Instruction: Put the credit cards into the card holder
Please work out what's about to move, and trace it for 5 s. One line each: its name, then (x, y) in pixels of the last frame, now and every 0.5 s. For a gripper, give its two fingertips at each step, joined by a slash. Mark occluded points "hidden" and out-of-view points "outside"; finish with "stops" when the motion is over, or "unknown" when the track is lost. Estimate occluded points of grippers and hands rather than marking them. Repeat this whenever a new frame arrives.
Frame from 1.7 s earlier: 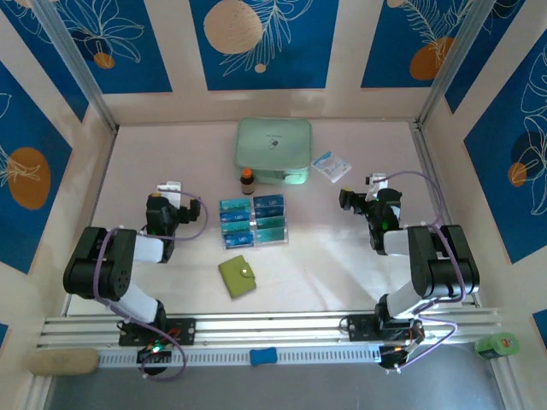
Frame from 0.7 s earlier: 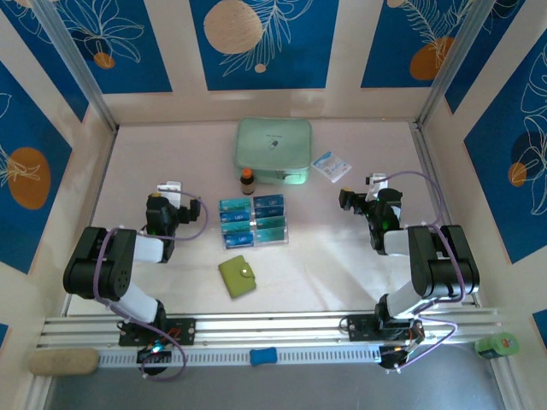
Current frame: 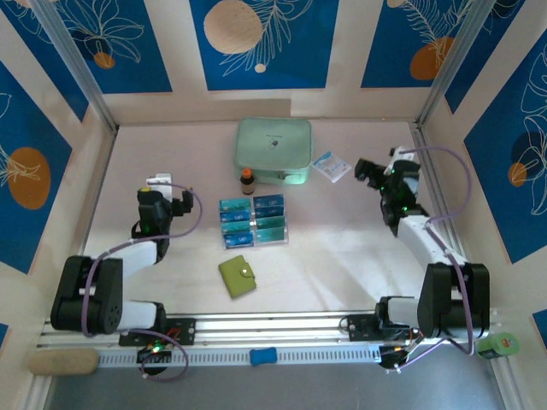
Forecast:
clear stand with blue and teal cards: (253, 221) (253, 221) (253, 221) (260, 220) (268, 218) (284, 216) (306, 214) (327, 212) (336, 211) stops
robot's left gripper: (152, 189)/(183, 188) (143, 177)/(174, 167) (138, 163)/(168, 149) (124, 164)/(149, 143) (125, 164)/(149, 144) (126, 164)/(151, 144) (133, 169)/(157, 150) (155, 179)/(179, 162) (183, 208)/(209, 196) (190, 210)/(216, 199) (192, 210)/(218, 200)
robot's right gripper: (366, 163)/(394, 171) (311, 188)/(336, 190) (209, 248)/(235, 237) (181, 250)/(206, 238) (194, 238)/(220, 229) (233, 227)/(259, 220) (266, 214)/(291, 209) (269, 225)/(294, 221) (303, 240)/(329, 242) (302, 233)/(327, 235) (290, 226)/(315, 228)

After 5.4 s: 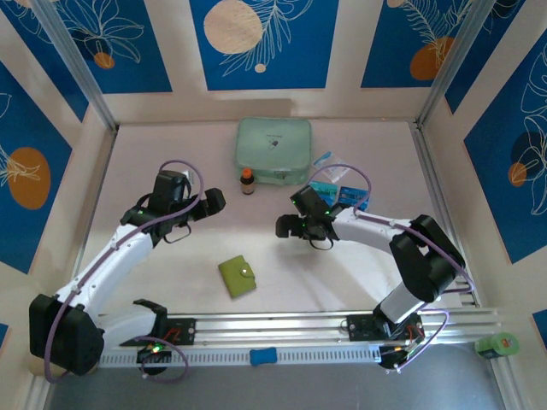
green card holder wallet: (238, 276) (238, 276) (238, 276) (238, 276) (238, 276) (238, 276) (237, 276) (242, 264) (254, 234) (260, 204) (256, 197)
clear stand with blue and teal cards: (336, 211) (337, 208) (346, 197) stops
robot's left gripper: (193, 211)/(220, 200) (196, 212)/(224, 203) (197, 213)/(225, 203) (195, 223)/(222, 213) (192, 230)/(219, 220) (193, 229)/(220, 219) (193, 228)/(220, 218) (194, 229)/(220, 219) (209, 221)/(231, 208) (229, 203)/(240, 187) (239, 197)/(244, 182)
robot's right gripper: (283, 230)/(308, 231) (280, 225)/(305, 226) (293, 208)/(317, 210) (269, 221)/(292, 221) (256, 265)/(270, 264) (254, 278)/(263, 279) (251, 284)/(260, 285) (250, 273)/(250, 273) (267, 227)/(267, 227) (273, 205)/(273, 205) (259, 204)/(259, 204)

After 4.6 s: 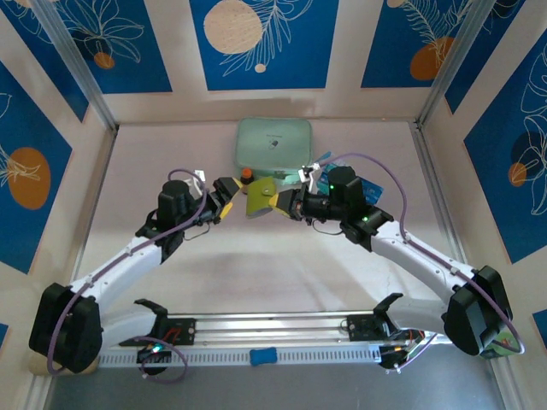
green card holder wallet: (261, 197) (255, 197) (248, 197) (243, 198) (240, 207) (239, 211) (238, 213) (239, 214) (241, 213) stops
robot's left gripper: (232, 203)/(241, 186) (239, 195)/(244, 181) (239, 193)/(242, 183) (239, 184)/(239, 183) (234, 194)/(235, 192) (233, 197)/(235, 196) (233, 198)/(234, 197) (234, 202)/(235, 201) (236, 196)/(237, 195) stops
robot's right gripper: (271, 202)/(271, 202) (258, 204)/(258, 204) (256, 204)/(256, 204) (257, 204)/(257, 204) (268, 196)/(282, 200) (240, 211)/(259, 209) (244, 211)/(257, 210) (247, 215)/(248, 215) (293, 229)/(294, 229) (272, 210)/(282, 210) (246, 208)/(259, 207)

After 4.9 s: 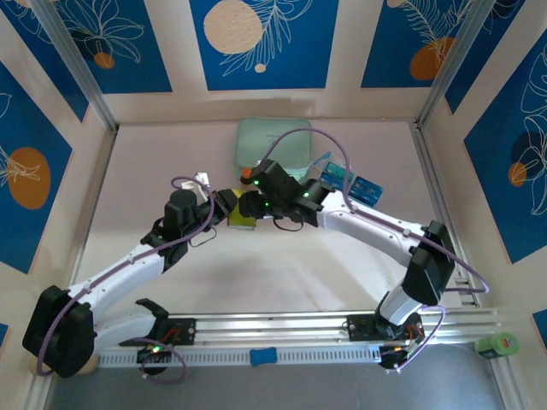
green card holder wallet: (243, 209) (240, 214) (238, 218) (235, 223) (243, 205) (245, 184) (250, 183) (252, 178) (254, 176) (256, 176) (258, 176)
robot's left gripper: (237, 196)/(238, 194) (237, 201)/(239, 200) (235, 210)/(237, 208) (234, 209)/(236, 208) (235, 190)/(236, 188) (236, 170)/(237, 169) (242, 174)/(243, 173) (242, 165)/(242, 164) (244, 167)/(244, 165) (247, 167)/(246, 165) (249, 165)/(249, 163)
robot's right gripper: (246, 205)/(260, 204) (249, 214)/(254, 214) (247, 224)/(247, 224) (248, 222)/(248, 222) (277, 222)/(277, 222) (303, 221)/(303, 221) (285, 189)/(298, 194) (277, 184)/(285, 191) (273, 182)/(279, 188) (270, 178)/(275, 184) (270, 175)/(272, 182)

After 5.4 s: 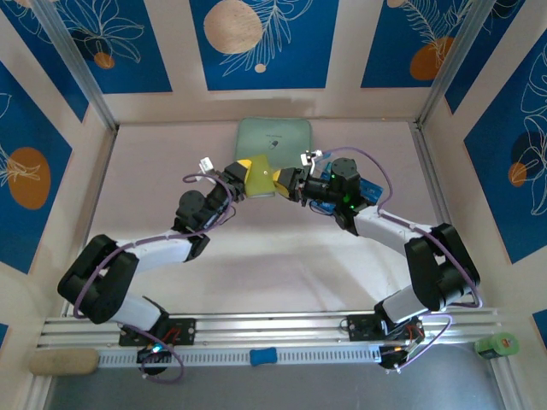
green card holder wallet: (259, 176) (263, 175) (267, 176) (269, 176) (269, 176) (269, 179) (273, 202) (276, 222) (273, 231) (271, 235) (271, 237)
robot's left gripper: (251, 164)/(250, 162) (254, 164)/(253, 163) (260, 164)/(259, 163) (260, 164)/(259, 163) (260, 164)/(260, 162) (262, 169)/(260, 162) (254, 197)/(255, 181) (237, 198)/(254, 186) (248, 204)/(278, 205) (250, 210)/(280, 217) (253, 215)/(282, 223)
robot's right gripper: (270, 178)/(272, 182) (270, 174)/(271, 179) (274, 177)/(275, 179) (282, 177)/(282, 177) (281, 177)/(281, 177) (283, 182)/(283, 183) (288, 204)/(288, 204) (289, 220)/(289, 221) (285, 228)/(286, 229) stops

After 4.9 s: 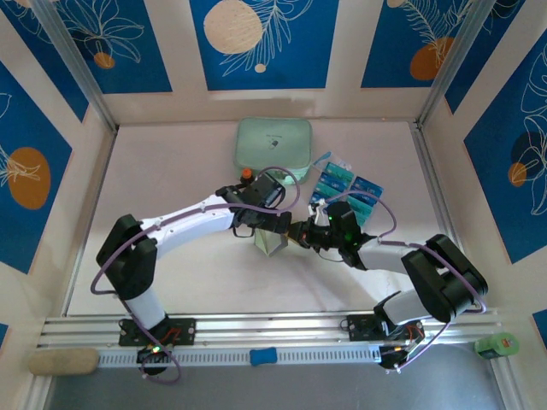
robot's left gripper: (253, 215)/(283, 223) (249, 219)/(279, 228) (239, 225)/(268, 234) (223, 232)/(252, 242) (236, 217)/(266, 224) (244, 225)/(273, 234) (230, 233)/(258, 243) (228, 233)/(256, 244) (228, 233)/(256, 244) (222, 236)/(249, 248) (224, 229)/(253, 241)
robot's right gripper: (285, 232)/(285, 232) (286, 232)/(286, 232) (287, 232)/(287, 232) (291, 237)/(292, 237) (293, 238)/(293, 238) (295, 239)/(295, 239) (294, 240)/(302, 246) (300, 231)/(301, 232) (285, 235)/(286, 235) (293, 241)/(294, 241) (292, 242)/(293, 242)

